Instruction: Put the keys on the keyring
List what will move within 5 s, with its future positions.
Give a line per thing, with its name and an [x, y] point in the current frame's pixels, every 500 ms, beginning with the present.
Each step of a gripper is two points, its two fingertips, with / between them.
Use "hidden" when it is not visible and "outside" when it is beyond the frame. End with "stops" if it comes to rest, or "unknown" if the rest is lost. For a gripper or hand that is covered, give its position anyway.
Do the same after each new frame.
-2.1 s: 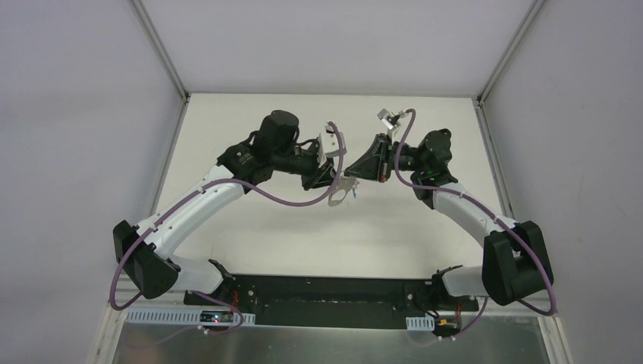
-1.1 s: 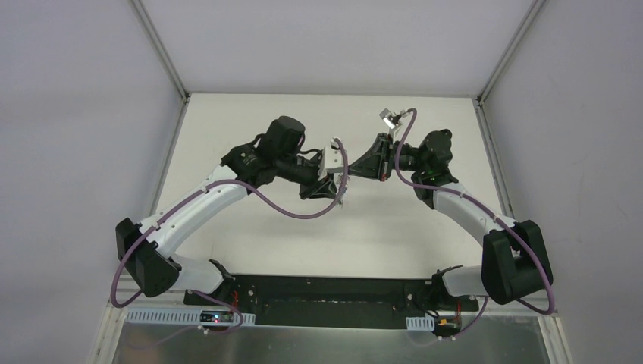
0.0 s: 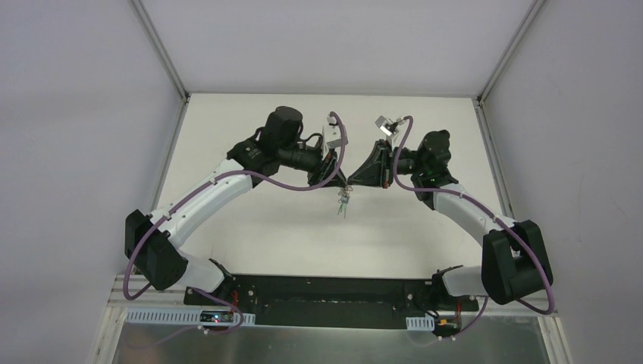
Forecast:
robot's left gripper: [348, 179]/[349, 183] [349, 182]/[349, 185] [349, 185]/[349, 186] [344, 187]/[345, 188] [342, 190]/[342, 191] [342, 192]/[342, 194] [342, 192]/[343, 194] [342, 188]/[343, 192] [343, 181]/[344, 188] stops
robot's right gripper: [347, 180]/[347, 180] [348, 181]/[348, 181] [348, 181]/[348, 181] [347, 186]/[347, 186] [345, 191]/[345, 189] [343, 193]/[342, 190] [341, 194]/[341, 194] [343, 189]/[343, 189] [343, 180]/[343, 180] stops

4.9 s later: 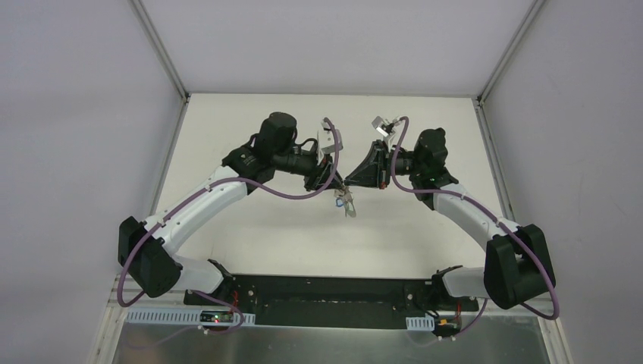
robot's left gripper: [344, 180]/[345, 185] [346, 182]/[346, 183] [338, 190]/[338, 192] [339, 191]/[339, 193] [340, 193]/[340, 194] [341, 193]/[341, 194] [339, 184]/[341, 190] [336, 176]/[337, 184] [336, 183]/[336, 192] [340, 178]/[340, 185] [341, 179]/[341, 187]

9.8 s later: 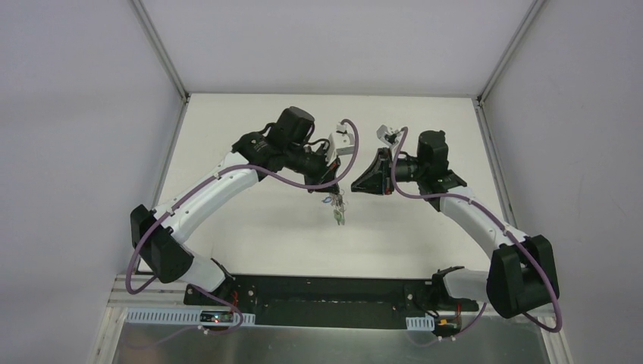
robot's left gripper: [341, 189]/[341, 191] [341, 189]/[341, 190] [342, 191]/[342, 192] [343, 192]/[343, 193] [345, 183]/[345, 186] [349, 180]/[350, 183] [348, 178]/[349, 181] [348, 179]/[348, 180] [338, 186]/[338, 188] [337, 192]/[337, 193] [340, 194]/[340, 195]
robot's right gripper: [351, 188]/[351, 186] [345, 193]/[344, 186] [343, 193]/[343, 189] [342, 192]/[341, 191] [344, 183]/[344, 183] [347, 175]/[347, 175] [348, 175]/[348, 175] [348, 177]/[348, 176] [349, 184]/[349, 179] [344, 192]/[343, 185] [341, 194]/[340, 188]

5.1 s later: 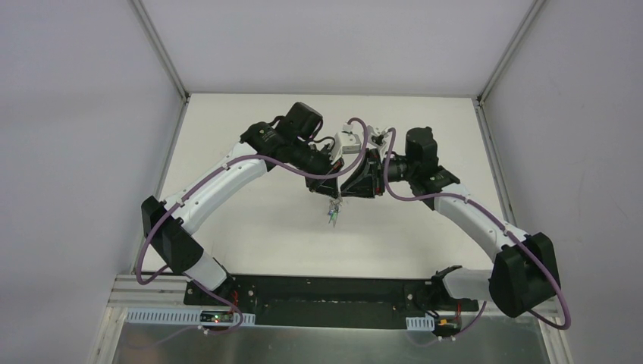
metal keyring with tagged keys: [335, 210] [337, 210] [339, 207] [341, 198] [344, 194] [349, 189] stops
robot's left gripper: [340, 194]/[340, 195] [341, 194]/[341, 195] [341, 188]/[342, 192] [337, 187]/[338, 192] [338, 185]/[339, 186] [340, 179]/[340, 180] [339, 176]/[340, 178] [340, 181]/[341, 182] stops
robot's right gripper: [341, 193]/[340, 189] [339, 193]/[339, 192] [340, 186]/[340, 186] [343, 179]/[343, 178] [342, 176]/[342, 176] [343, 170]/[343, 170] stops

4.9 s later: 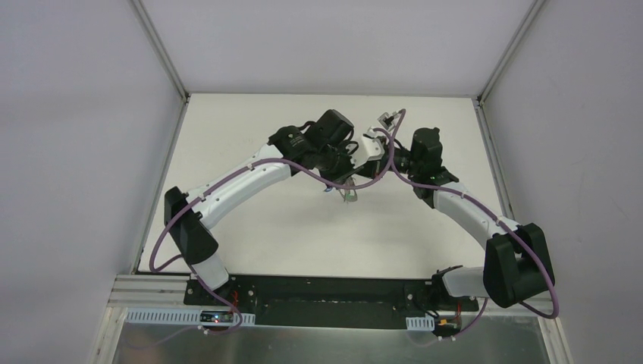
metal keyring with tagged keys: [346, 188] [349, 193] [350, 196] [351, 198] [351, 200] [351, 201] [347, 204] [345, 208] [346, 210] [345, 213] [347, 206]
robot's left gripper: [344, 179]/[346, 183] [335, 180]/[337, 189] [341, 177]/[345, 184] [350, 182]/[351, 184] [350, 183]/[351, 185] [350, 185]/[351, 186] [349, 187]/[349, 188] [346, 192]/[346, 193] [346, 195]/[346, 196] [346, 197]/[346, 198] [346, 191]/[347, 194]
robot's right gripper: [344, 167]/[345, 167] [349, 173]/[349, 173] [349, 180]/[349, 180] [349, 180]/[349, 180] [349, 181]/[349, 181] [350, 182]/[350, 182] [350, 186]/[350, 185] [348, 192]/[348, 191] [347, 195]/[347, 192] [345, 195]/[345, 194] [347, 188]/[347, 188]

